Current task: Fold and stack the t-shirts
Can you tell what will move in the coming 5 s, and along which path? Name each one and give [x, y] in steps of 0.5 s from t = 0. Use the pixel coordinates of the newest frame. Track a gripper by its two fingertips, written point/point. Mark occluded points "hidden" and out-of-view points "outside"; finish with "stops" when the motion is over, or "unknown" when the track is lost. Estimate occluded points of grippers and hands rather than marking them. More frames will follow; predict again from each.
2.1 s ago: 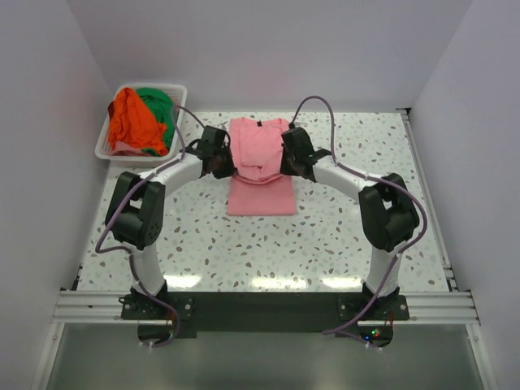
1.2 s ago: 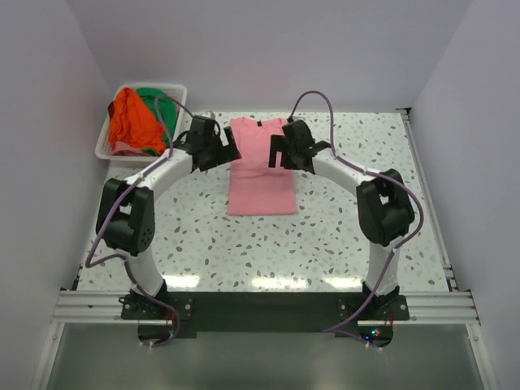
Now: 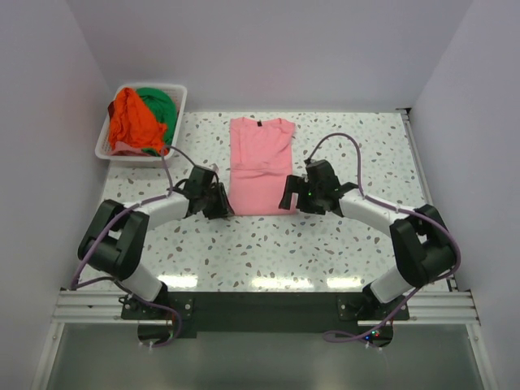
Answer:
pink t-shirt: [262, 167] [262, 167] [262, 167] [263, 172] [269, 201] [272, 205] [271, 189] [271, 182] [272, 178] stops
robot's left gripper: [227, 215]/[233, 213] [231, 212]/[231, 212] [231, 212]/[231, 212] [230, 217]/[230, 217] [233, 249]/[233, 249] [235, 253]/[236, 253] [242, 205]/[242, 205] [242, 164]/[242, 164] [242, 147]/[242, 147] [246, 143]/[246, 143] [236, 146]/[255, 140]
robot's right gripper: [280, 206]/[303, 210] [280, 209]/[301, 213] [285, 211]/[292, 213] [289, 216]/[290, 216] [299, 250]/[299, 250] [303, 257]/[303, 257] [297, 211]/[297, 211] [300, 172]/[300, 172] [298, 156]/[299, 156] [299, 152]/[299, 152] [290, 147]/[309, 153]

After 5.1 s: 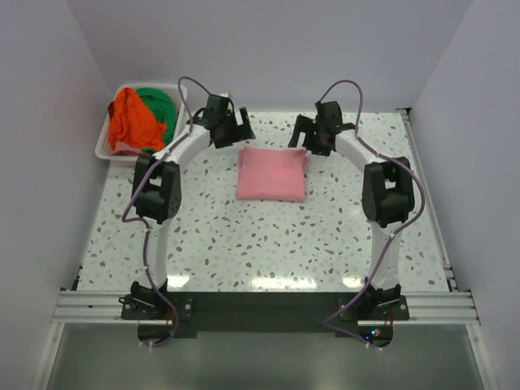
pink t-shirt: [272, 174] [272, 174] [273, 172] [277, 168] [282, 163] [326, 144] [356, 135] [368, 132] [372, 131] stops
robot's left gripper: [232, 144]/[254, 137] [216, 161]/[239, 154] [202, 188]/[227, 179] [200, 193]/[224, 184] [195, 196]/[220, 186] [193, 192]/[219, 183] [196, 187]/[221, 177] [198, 185]/[223, 175] [198, 184]/[223, 174] [197, 181]/[222, 172] [194, 184]/[219, 174]
robot's right gripper: [289, 146]/[311, 152] [294, 168]/[316, 173] [295, 178]/[309, 180] [297, 177]/[299, 177] [308, 160]/[309, 160] [351, 145]/[352, 146] [383, 137]/[383, 138] [395, 130]/[395, 130] [398, 130]/[403, 130] [391, 125]/[414, 128] [386, 115]/[411, 120]

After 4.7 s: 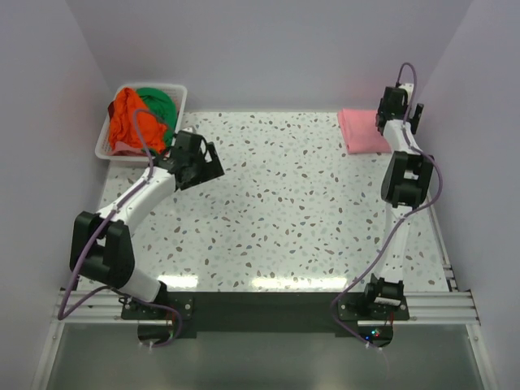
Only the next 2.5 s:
robot's left gripper: [196, 183]/[221, 173] [191, 184]/[217, 174] [186, 195]/[212, 185] [183, 198]/[209, 187] [178, 201]/[204, 189] [178, 201]/[203, 189]
robot's right gripper: [391, 123]/[415, 127] [367, 113]/[393, 117] [323, 137]/[351, 142] [316, 187]/[343, 189] [315, 201]/[340, 200] [313, 201]/[338, 201]

